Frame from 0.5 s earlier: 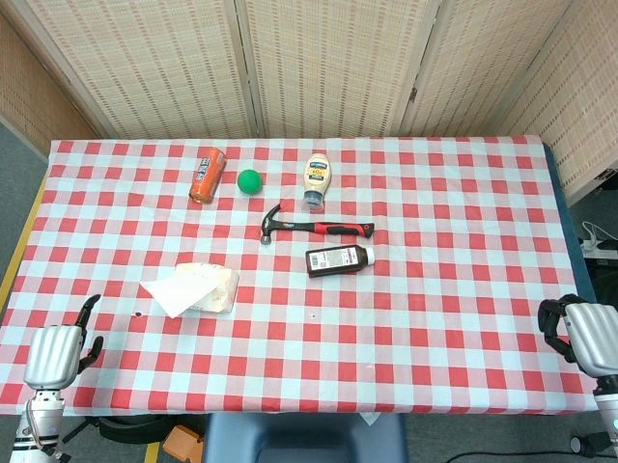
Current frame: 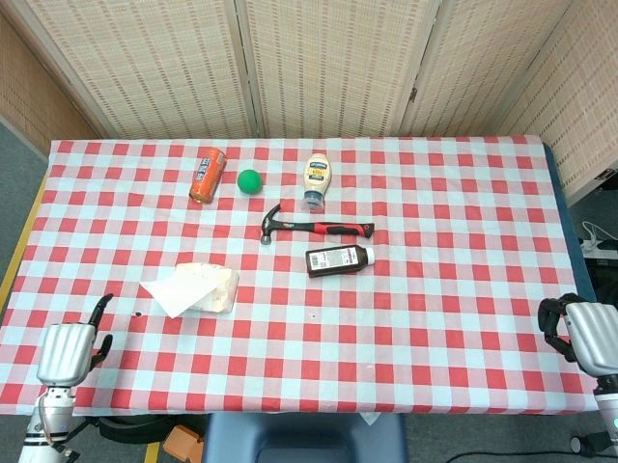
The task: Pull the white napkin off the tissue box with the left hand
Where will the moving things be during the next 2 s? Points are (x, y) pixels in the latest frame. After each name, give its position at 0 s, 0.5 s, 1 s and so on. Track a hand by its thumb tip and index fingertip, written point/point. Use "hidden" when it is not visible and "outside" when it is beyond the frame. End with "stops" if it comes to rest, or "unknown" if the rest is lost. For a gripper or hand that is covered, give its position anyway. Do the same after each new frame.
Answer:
white napkin: (180, 293) (180, 293) (182, 294) (102, 293) (108, 306)
left hand: (109, 336)/(111, 295) (151, 311)/(154, 281) (143, 295)/(144, 288) (64, 313)/(65, 305) (75, 326)/(72, 292)

